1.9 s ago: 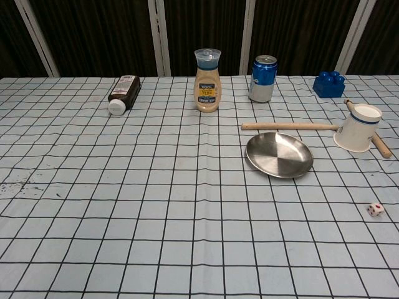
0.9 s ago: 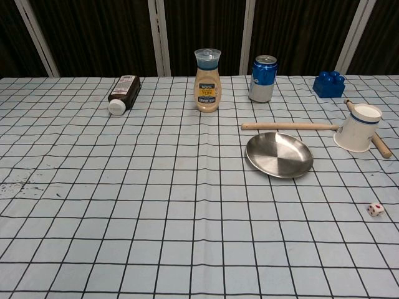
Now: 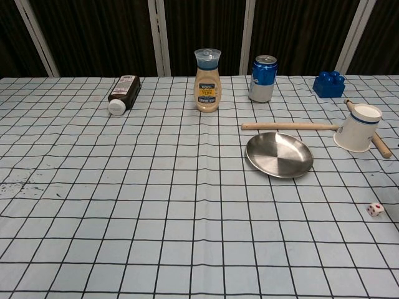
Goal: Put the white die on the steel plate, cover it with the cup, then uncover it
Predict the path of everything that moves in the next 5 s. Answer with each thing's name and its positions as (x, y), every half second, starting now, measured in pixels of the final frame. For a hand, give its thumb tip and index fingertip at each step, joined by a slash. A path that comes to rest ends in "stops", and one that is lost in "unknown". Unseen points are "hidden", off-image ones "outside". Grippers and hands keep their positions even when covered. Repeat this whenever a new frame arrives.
robot hand with orange thumb tip: outside (398, 213)/(379, 181) (385, 216)/(367, 184) (379, 213)/(363, 187) (382, 215)/(367, 190) (380, 216)/(367, 194) (376, 216)/(366, 196) (377, 219)/(370, 201) (380, 216)/(373, 199) (381, 216)/(377, 200) (381, 214)/(378, 200)

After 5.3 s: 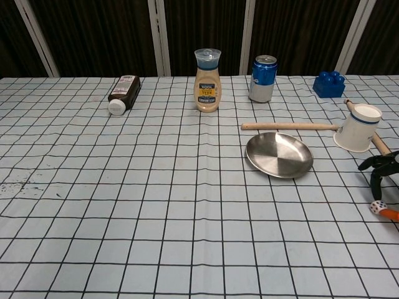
white die: (378, 207) (369, 182) (309, 150) (285, 149) (282, 152) stops
robot hand with orange thumb tip: (380, 212)/(378, 199) (371, 187)/(368, 173) (310, 154)/(307, 141) (287, 152)/(284, 141) (286, 159)/(273, 136) (312, 141)/(290, 100) (345, 119)/(326, 78) (375, 126)/(358, 93) (367, 126)/(358, 100) (368, 124)/(364, 103) (367, 123)/(366, 106)

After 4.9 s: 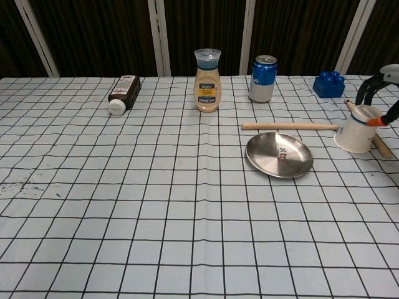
white paper cup with blue stripe: (358, 130) (350, 123) (325, 124) (294, 136) (282, 140) (281, 139) (297, 140) (291, 149) (277, 145) (291, 144) (299, 149)
round steel plate: (279, 155) (279, 155) (279, 155) (279, 155) (280, 155) (281, 153) (285, 153) (287, 155) (277, 154) (284, 153) (292, 156)
robot hand with orange thumb tip: (368, 123)/(367, 106) (361, 116)/(359, 98) (337, 117)/(332, 97) (306, 129)/(301, 109) (292, 134)/(289, 114) (290, 133)/(287, 114) (307, 134)/(303, 114) (299, 144)/(294, 124) (285, 140)/(281, 119) (300, 138)/(296, 118) (309, 144)/(304, 122)

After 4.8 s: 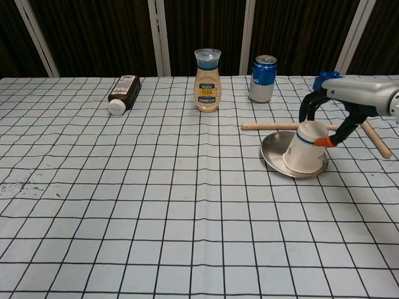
white paper cup with blue stripe: (305, 148) (291, 150) (278, 142) (309, 137) (308, 149) (276, 151) (279, 137) (311, 118) (338, 125) (345, 130) (345, 130)
round steel plate: (295, 154) (287, 158) (279, 154) (295, 149) (303, 153) (282, 161) (278, 161) stops
robot hand with orange thumb tip: (315, 143)/(310, 121) (299, 145)/(294, 124) (286, 136)/(282, 116) (316, 130)/(314, 111) (315, 145)/(310, 123) (283, 146)/(278, 125) (286, 131)/(283, 111) (318, 112)/(316, 92) (343, 119)/(343, 100) (355, 129)/(351, 105) (372, 126)/(357, 84)

